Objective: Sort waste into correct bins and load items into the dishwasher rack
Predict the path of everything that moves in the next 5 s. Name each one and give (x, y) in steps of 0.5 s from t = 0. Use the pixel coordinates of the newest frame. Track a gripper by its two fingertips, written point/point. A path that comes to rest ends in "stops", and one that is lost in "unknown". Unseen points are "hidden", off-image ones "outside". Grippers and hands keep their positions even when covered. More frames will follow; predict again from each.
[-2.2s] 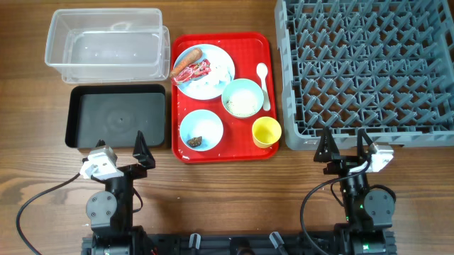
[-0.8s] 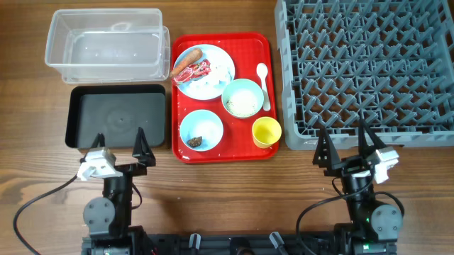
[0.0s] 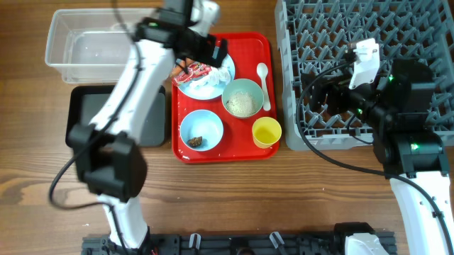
crumpled white napkin: (215, 76) hidden hidden hidden (119, 52) (113, 53) (106, 54) (106, 54) (106, 54) hidden (106, 54)
red wrapper: (192, 72) hidden (196, 81) (200, 80) (204, 79) (204, 79) (204, 79) (172, 56) (130, 25) (133, 54) (131, 55)
robot's left gripper: (194, 42)/(225, 53) (194, 69)/(224, 72) (203, 73)/(213, 74) (194, 41)/(194, 41) (102, 34)/(133, 21) (181, 47)/(207, 54) (196, 73)/(220, 83) (208, 78)/(208, 78) (115, 11)/(116, 11) (146, 24)/(172, 28) (185, 52)/(204, 62)
robot's right gripper: (302, 76)/(338, 65) (297, 85)/(330, 76) stops

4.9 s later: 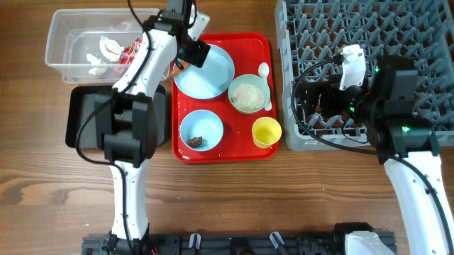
carrot: (187, 62) (185, 64) (185, 62) (182, 68) (182, 69) (186, 73) (175, 83) (117, 108) (132, 128) stops
light blue bowl: (201, 130) (201, 130) (201, 130) (201, 130) (201, 130) (201, 130) (201, 130) (201, 130) (201, 130) (200, 130) (180, 121)
robot's left gripper: (185, 48)/(205, 58) (187, 60)/(202, 68) (187, 49)/(188, 49) (128, 72)/(138, 70) (186, 60)/(207, 69) (189, 71)/(201, 75) (187, 60)/(190, 61) (120, 111)/(123, 109) (123, 112)/(145, 95) (204, 111)/(222, 124) (214, 130)/(214, 130)

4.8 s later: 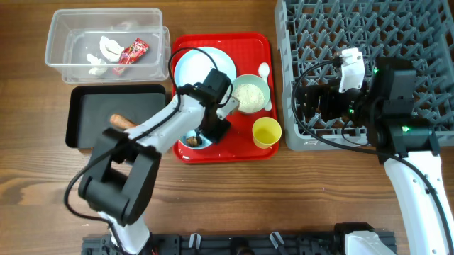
light blue bowl: (197, 129) (153, 110) (122, 98) (129, 84) (160, 68) (210, 65) (208, 62) stops
brown food scrap: (192, 140) hidden hidden hidden (92, 118) stops
mint green bowl: (249, 94) (249, 94) (249, 94) (249, 94) (249, 94) (249, 94) (249, 94) (249, 94) (249, 94) (248, 101) (229, 118)
white rice: (248, 97) (248, 97) (248, 97) (248, 97) (248, 97) (248, 97) hidden (248, 97) (248, 97) (248, 103) (229, 121)
robot's left gripper: (212, 130)/(221, 137) (206, 112)/(206, 112) (115, 88)/(115, 88) (113, 86)/(113, 86) (194, 62)/(194, 62) (209, 68)/(220, 77) (232, 69)/(249, 83) (244, 90)/(249, 94) (229, 97)/(239, 100) (227, 104)/(231, 105) (214, 118)/(214, 118)

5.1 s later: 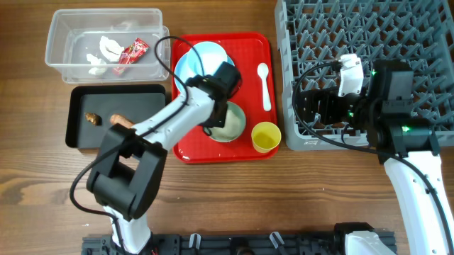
mint green bowl: (226, 122) (199, 117) (199, 117) (199, 120) (148, 101) (142, 96) (130, 94) (186, 101) (208, 112) (214, 120) (214, 120)
white rice: (226, 124) (199, 120) (199, 121) (199, 123) (142, 105) (138, 115) (135, 114) stops
robot's left gripper: (206, 120)/(206, 120) (171, 107)/(191, 108) (211, 116)/(221, 118) (219, 121)/(219, 121) (158, 88)/(158, 88) (138, 87)/(138, 87) (117, 84)/(117, 84) (192, 84)/(192, 84) (230, 124)/(232, 125) (241, 116)/(260, 125) (251, 128)/(259, 134)

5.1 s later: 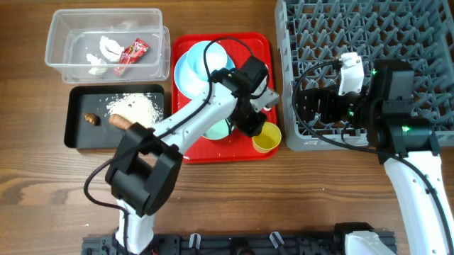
mint green bowl: (214, 120) (214, 120) (214, 120) (214, 120) (214, 120) (214, 120) (214, 120) (214, 120) (214, 120) (214, 120) (229, 99)
yellow cup: (266, 137) (258, 108) (227, 59) (253, 61) (280, 63) (306, 64) (311, 86) (317, 108) (315, 119) (310, 123) (310, 123)
robot's left gripper: (252, 128)/(259, 133) (249, 106)/(249, 106) (220, 61)/(220, 61) (235, 68)/(235, 68) (235, 71)/(236, 70) (209, 75)/(217, 76) (204, 76)/(213, 77) (204, 76)/(213, 77) (204, 76)/(214, 77) (131, 74)/(148, 67) (117, 79)/(145, 65)
robot's right gripper: (295, 95)/(327, 89) (293, 89)/(323, 83) (257, 81)/(260, 56) (234, 77)/(235, 60) (267, 68)/(267, 52) (302, 63)/(319, 69) (304, 106)/(328, 111) (307, 113)/(332, 117) (304, 101)/(336, 106) (225, 96)/(245, 93) (235, 116)/(236, 116)

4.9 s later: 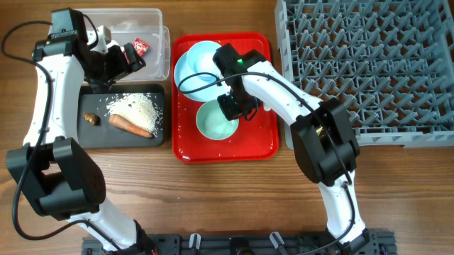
mint green bowl: (217, 120) (277, 14) hidden (304, 25) (302, 25) (301, 25) (300, 25) (300, 25) (300, 25) (300, 25) hidden
robot's right gripper: (235, 116)/(236, 116) (323, 2)/(323, 2) outside (317, 6)/(326, 1) outside (218, 62)/(231, 64) (229, 65)/(229, 65) outside outside (331, 19)/outside (261, 25)/(299, 12)

